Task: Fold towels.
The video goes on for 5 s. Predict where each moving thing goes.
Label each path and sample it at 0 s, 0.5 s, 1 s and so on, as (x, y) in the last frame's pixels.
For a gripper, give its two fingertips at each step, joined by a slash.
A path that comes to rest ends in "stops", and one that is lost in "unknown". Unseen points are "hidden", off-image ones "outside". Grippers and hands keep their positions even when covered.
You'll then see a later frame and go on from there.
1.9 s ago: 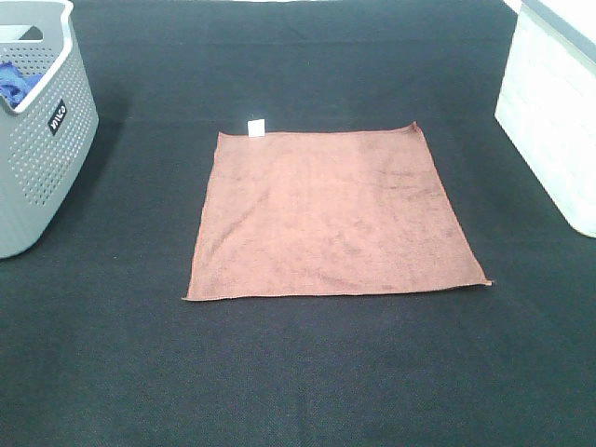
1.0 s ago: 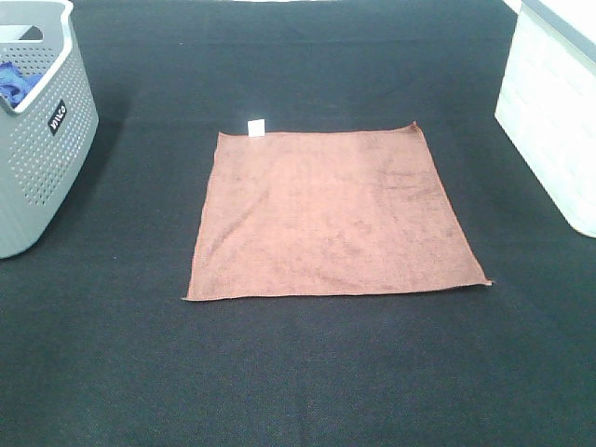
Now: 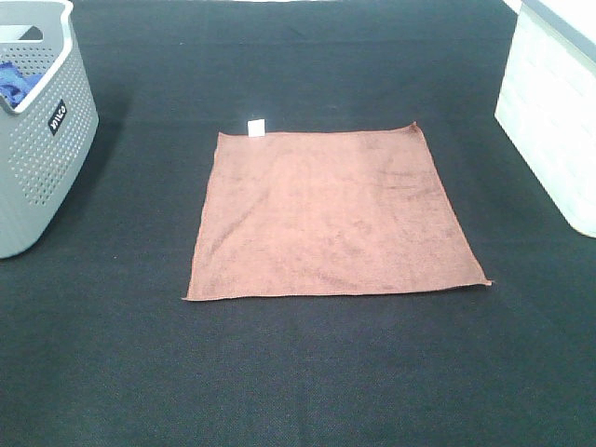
left gripper: outside outside outside outside outside outside outside outside outside (190, 246)/(156, 270) (212, 255)/(178, 278)

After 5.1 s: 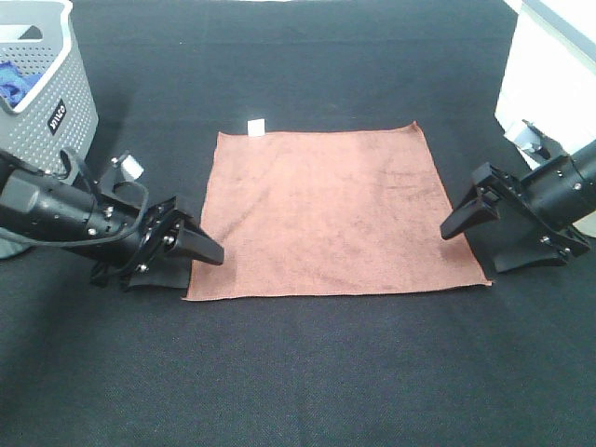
orange-brown towel: (330, 217) (331, 216) (331, 215) (321, 217) (310, 219) (306, 203) stops
left gripper: (223, 259)/(189, 281) (245, 259)/(213, 276) (224, 270)/(222, 275) (204, 250)/(202, 256) (184, 230)/(182, 237) (184, 187)/(182, 194) (202, 167)/(199, 173) (211, 169)/(187, 183) (210, 180)/(184, 195) (205, 196)/(190, 206) (201, 211)/(197, 216)
right gripper: (442, 234)/(495, 267) (410, 234)/(457, 255) (441, 259)/(445, 264) (442, 234)/(446, 239) (442, 210)/(446, 215) (429, 165)/(433, 170) (412, 157)/(421, 165) (406, 158)/(437, 180) (409, 159)/(451, 186) (414, 165)/(460, 190) (420, 171)/(468, 193)

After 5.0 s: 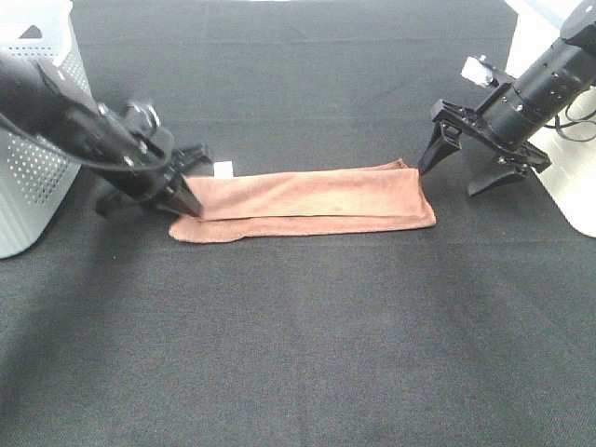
orange-brown towel: (304, 202) (250, 197) (286, 197) (311, 196) (317, 198) stops
left gripper: (201, 211)/(197, 216) (150, 162)/(145, 166) (240, 131)/(235, 134) (354, 144)/(341, 152) (384, 119)/(339, 146) (336, 82)/(293, 106) (300, 68)/(258, 92) outside outside outside outside
right gripper: (420, 171)/(468, 193) (420, 171)/(468, 193) (420, 171)/(468, 193) (419, 170)/(467, 192) (399, 155)/(444, 180) (344, 138)/(381, 170) (320, 157)/(353, 192) (362, 146)/(400, 179) (422, 107)/(480, 128) (482, 54)/(562, 63) outside

